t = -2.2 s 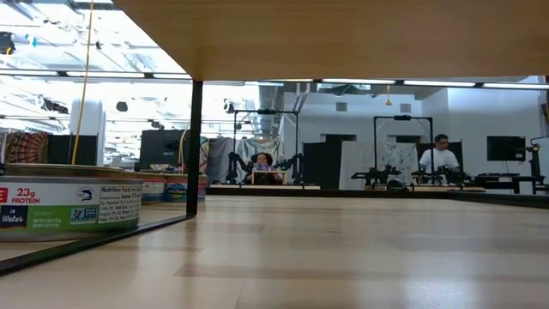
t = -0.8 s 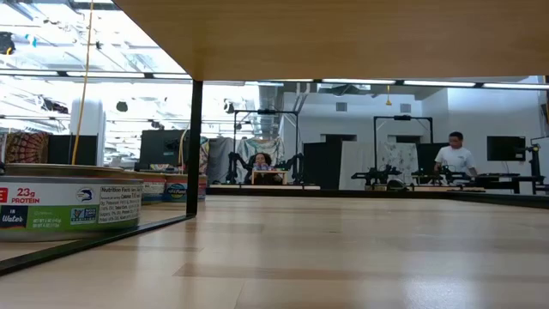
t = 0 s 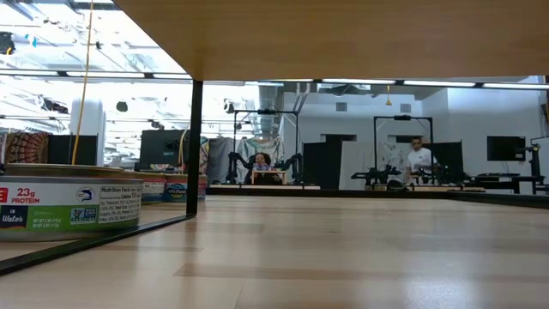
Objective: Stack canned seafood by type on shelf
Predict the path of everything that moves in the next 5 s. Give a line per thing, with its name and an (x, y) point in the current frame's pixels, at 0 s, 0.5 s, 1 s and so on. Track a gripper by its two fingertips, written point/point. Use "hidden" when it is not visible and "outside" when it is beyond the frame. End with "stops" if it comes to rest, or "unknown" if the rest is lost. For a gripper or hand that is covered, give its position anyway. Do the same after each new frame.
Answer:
blue and pink Wild Planet can: (184, 189) (184, 189) (184, 189) (184, 189) (184, 189) (184, 189) (184, 189) (185, 189) (197, 189) (249, 190) (268, 190)
robot's left gripper: outside outside outside outside outside outside (169, 77)/(170, 73) (157, 143)/(162, 147) (174, 175)/(179, 177) (235, 160)/(237, 155) (240, 173)/(244, 166)
robot's right gripper: (332, 11)/(320, 42) (332, 11)/(320, 42) (332, 11)/(320, 42) (332, 11)/(320, 42) (332, 11)/(320, 42) (332, 12)/(321, 43) (305, 44)/(307, 67) (301, 63)/(305, 82) (304, 54)/(306, 75) (314, 53)/(315, 74) (311, 48)/(313, 70)

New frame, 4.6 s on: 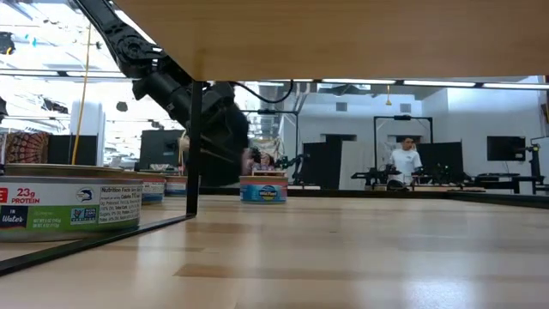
blue and pink Wild Planet can: (263, 190) (269, 190) (270, 190) (274, 190) (274, 190) (273, 190) (262, 185) (259, 183) (256, 181) stops
robot's left gripper: (236, 158)/(238, 152) (243, 173)/(249, 166) (238, 178)/(242, 174) (245, 170)/(249, 166) (246, 183)/(257, 175) (246, 182)/(253, 177) (237, 188)/(237, 188) (229, 193)/(229, 193) (219, 169)/(222, 168) (224, 161)/(244, 155) (232, 152)/(257, 147)
robot's right gripper: (314, 53)/(315, 73) (311, 49)/(313, 70) (338, 31)/(337, 54) (386, 21)/(383, 46) (390, 8)/(385, 35) (390, 8)/(385, 35) (390, 6)/(384, 33) (386, 10)/(381, 36) (385, 8)/(380, 34) (384, 3)/(379, 30) (384, 4)/(379, 31)

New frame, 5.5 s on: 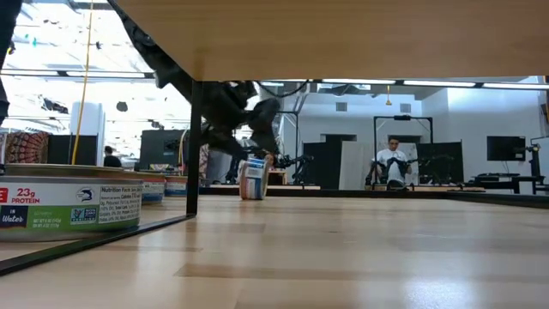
blue and pink Wild Planet can: (254, 179) (254, 179) (254, 179) (254, 179) (254, 179) (254, 179) (254, 179) (254, 179) (254, 179) (253, 160) hidden
robot's left gripper: (243, 157)/(270, 153) (241, 155)/(268, 155) (233, 152)/(262, 154) (229, 159)/(258, 162) (233, 164)/(262, 166) (229, 164)/(260, 166) (233, 166)/(260, 167) (239, 166)/(265, 168) (243, 170)/(266, 174) (245, 156)/(257, 160) (264, 74)/(270, 80)
robot's right gripper: (384, 2)/(379, 29) (385, 2)/(379, 29) (386, 0)/(379, 28) outside/(381, 25) outside/(381, 25) outside/(381, 25) outside/(381, 25) outside/(381, 24) outside/(381, 25) (391, 4)/(383, 31) outside/(385, 23)

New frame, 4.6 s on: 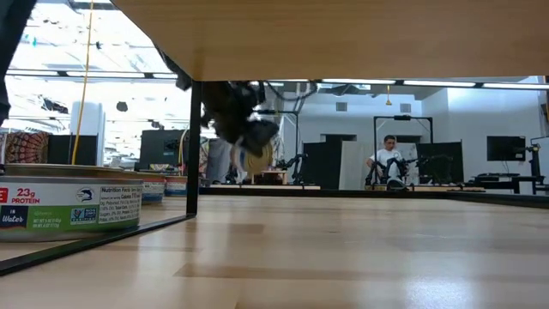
robot's left gripper: (245, 144)/(255, 149) (271, 56)/(275, 62) outside/(280, 5) outside outside outside outside outside outside outside outside
robot's right gripper: (392, 5)/(384, 32) outside/(380, 21) (333, 17)/(336, 11) outside outside outside outside outside outside outside outside

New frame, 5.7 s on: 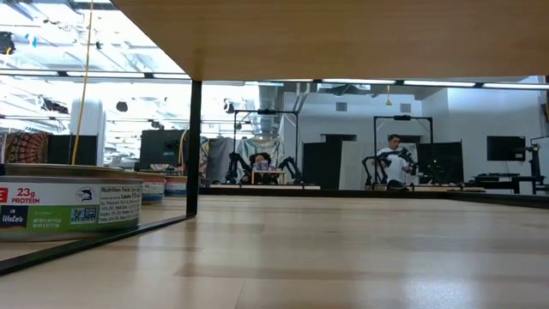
robot's right gripper: outside/(392, 4) (386, 41)/(390, 48) (387, 32)/(393, 44) (394, 25)/(397, 38) (393, 18)/(396, 32) (408, 15)/(407, 29) (405, 10)/(405, 25) (399, 7)/(401, 24) outside/(406, 15) outside/(418, 2) outside/(419, 1)

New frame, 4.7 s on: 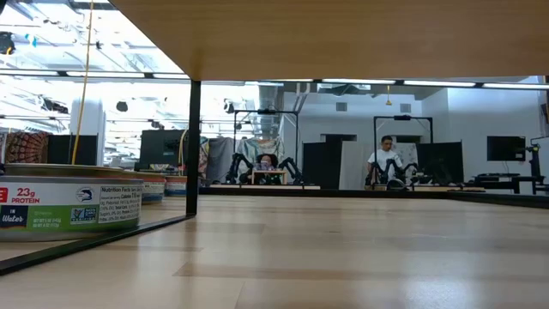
blue and red seafood can: (139, 189) (139, 189) (139, 189) (139, 189) (139, 189) (139, 189) (139, 189) (178, 189) (236, 190) stops
robot's left gripper: outside outside outside outside (191, 28)/(198, 26) (142, 115)/(145, 119) (127, 149)/(124, 153) (175, 171)/(172, 178) (229, 123)/(231, 127) (213, 122)/(215, 119) (201, 114)/(203, 110)
robot's right gripper: outside/(419, 1) outside/(419, 1) outside/(419, 1) outside/(417, 2) outside/(408, 8) outside/(397, 13) (377, 16)/(380, 33) (355, 23)/(360, 38) (350, 52)/(356, 68) (293, 115)/(306, 129) (244, 148)/(260, 157)

